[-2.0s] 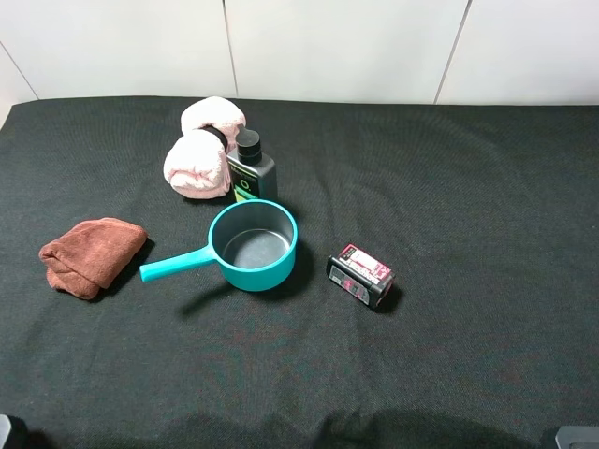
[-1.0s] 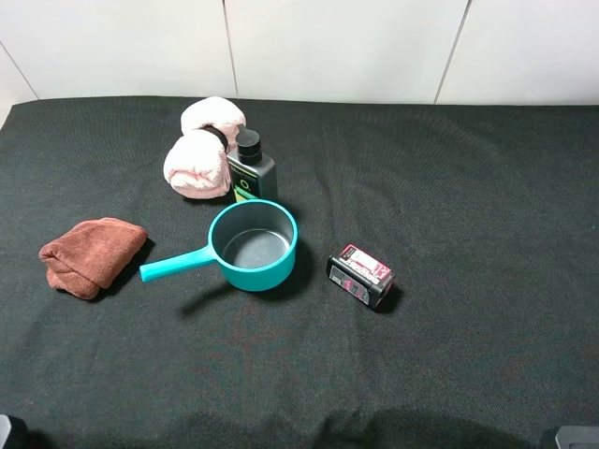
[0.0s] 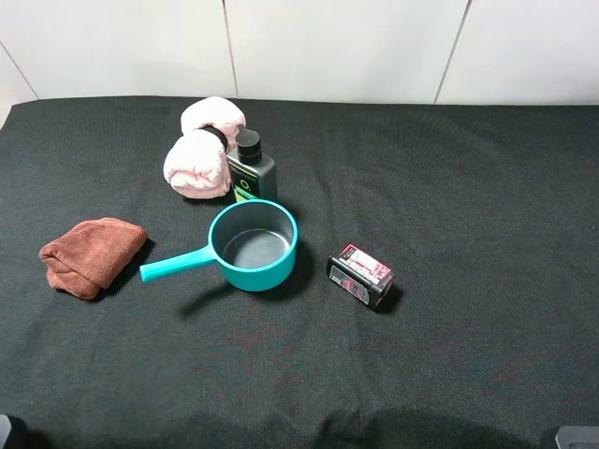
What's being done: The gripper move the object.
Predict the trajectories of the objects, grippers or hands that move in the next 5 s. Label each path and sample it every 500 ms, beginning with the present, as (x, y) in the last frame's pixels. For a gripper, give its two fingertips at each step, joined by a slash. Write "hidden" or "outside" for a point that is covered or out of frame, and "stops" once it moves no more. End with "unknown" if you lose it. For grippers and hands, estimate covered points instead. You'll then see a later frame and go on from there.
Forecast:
black robot gripper: outside outside (3, 220)/(0, 190) (32, 226)/(11, 195) (69, 240)/(37, 207) (89, 250)/(53, 217) (102, 260)/(64, 225) (109, 265)/(70, 229) (112, 270)/(72, 233) (113, 275)/(73, 238) (114, 279)/(74, 241)

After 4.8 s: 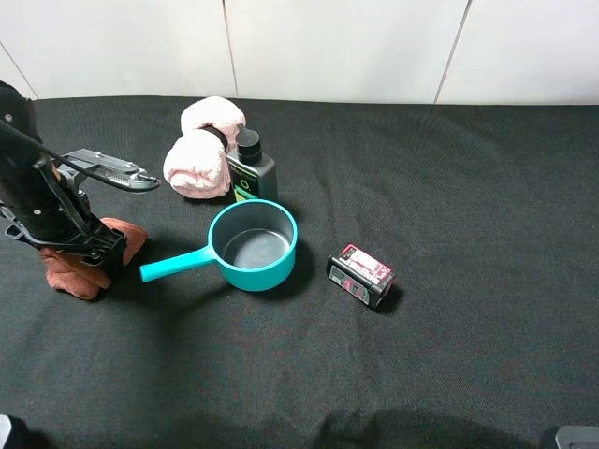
folded reddish-brown towel: (93, 256) (93, 256) (93, 256) (93, 256) (93, 256) (93, 256) (93, 256) (93, 256) (96, 248) (100, 240) (105, 214)
black robot gripper: (114, 279)/(74, 241) (114, 279)/(74, 241) (115, 280)/(73, 243) (116, 285)/(72, 246) (118, 289)/(71, 250) (118, 290)/(71, 250) (120, 281)/(73, 242) (112, 278)/(78, 249) (113, 269)/(85, 244) (114, 260)/(91, 239) (117, 233)/(99, 216)

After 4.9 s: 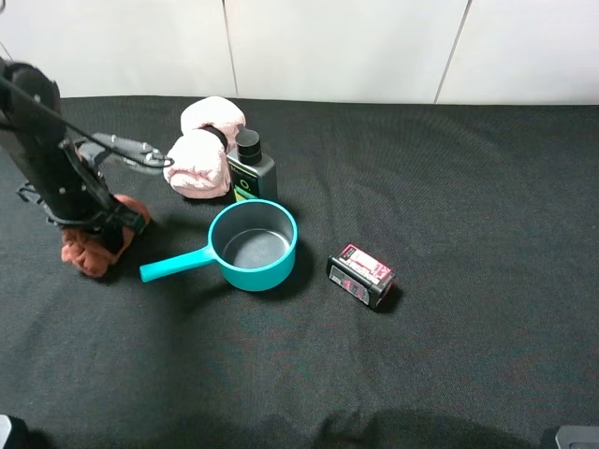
folded reddish-brown towel: (103, 234) (113, 152) (129, 77) (179, 45) (252, 38) (316, 69) (393, 105) (422, 168) (422, 199) (418, 218) (416, 225)
black robot gripper: (114, 253)/(96, 235) (127, 172)/(107, 155) (145, 99)/(123, 82) (194, 66)/(174, 50) (266, 57)/(248, 42) (329, 87)/(311, 70) (395, 131)/(380, 111) (420, 193)/(406, 171) (420, 221)/(407, 199) (417, 239)/(405, 217) (414, 247)/(402, 224)

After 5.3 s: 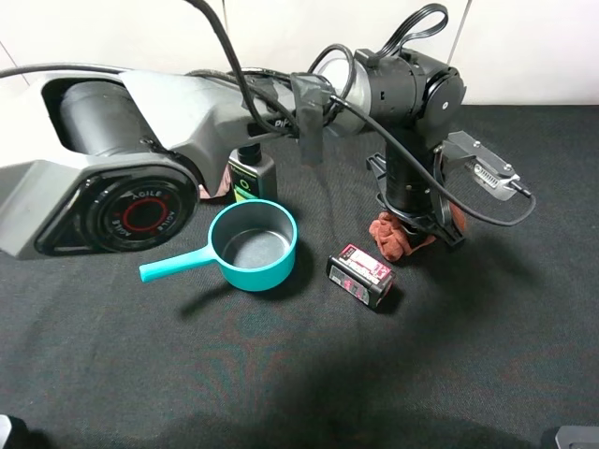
black robot gripper: (414, 248)/(402, 225) (412, 251)/(401, 229) (412, 251)/(401, 229) (418, 254)/(395, 222) (426, 257)/(391, 214) (429, 254)/(391, 211) (432, 251)/(391, 208) (442, 217)/(395, 173) (424, 143)/(368, 102) (356, 50)/(290, 18) outside

